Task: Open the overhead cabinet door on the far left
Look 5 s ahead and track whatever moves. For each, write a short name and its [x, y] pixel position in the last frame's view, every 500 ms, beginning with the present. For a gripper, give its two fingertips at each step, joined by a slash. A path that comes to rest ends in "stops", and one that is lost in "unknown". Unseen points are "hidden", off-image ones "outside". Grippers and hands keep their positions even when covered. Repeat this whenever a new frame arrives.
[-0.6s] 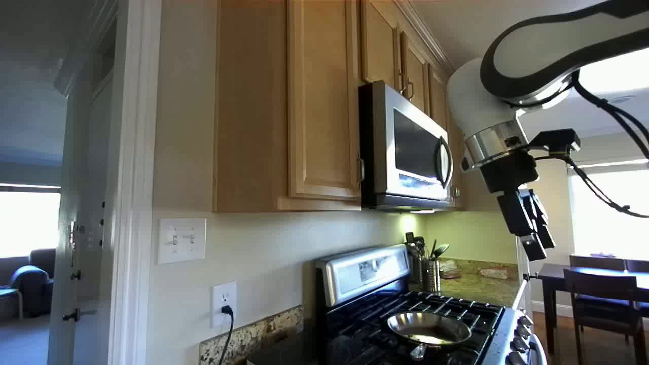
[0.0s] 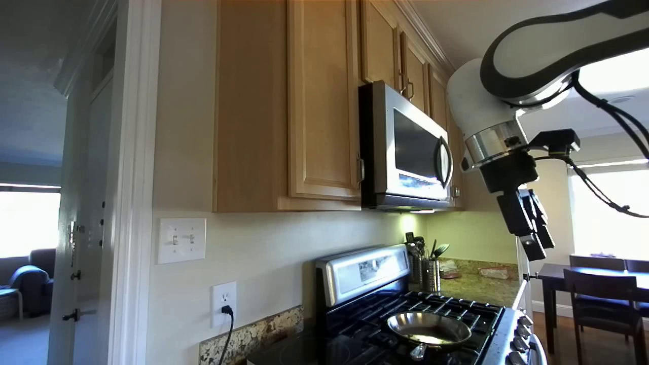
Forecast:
gripper: [545, 248]/[536, 259] [502, 247]/[485, 255] [450, 228]/[430, 231] [443, 222]/[422, 224] [434, 211]/[413, 212] [410, 191]/[391, 191] [387, 182]/[370, 185] [377, 173]/[361, 177] [368, 173]/[356, 176] [362, 176]/[357, 177] [362, 175]/[358, 176]

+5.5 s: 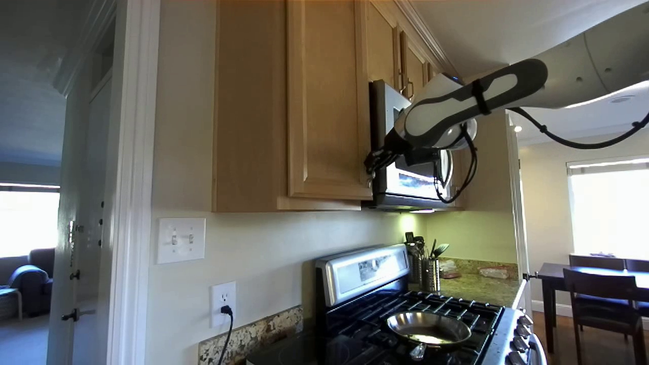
wooden cabinet door with metal handle: [329, 96] [340, 96] [349, 96] [352, 95] [353, 94] [353, 94] [353, 94] [354, 94] [354, 94] [353, 93] [347, 92]
gripper: [372, 173]/[368, 174] [393, 168]/[384, 172] [406, 164]/[396, 173] [410, 160]/[406, 171] [431, 119]/[424, 122] [460, 120]/[450, 114] [460, 154]/[443, 150] [426, 175]/[407, 172] [393, 178]/[374, 174] [380, 180]/[362, 177] [367, 193]/[351, 188]

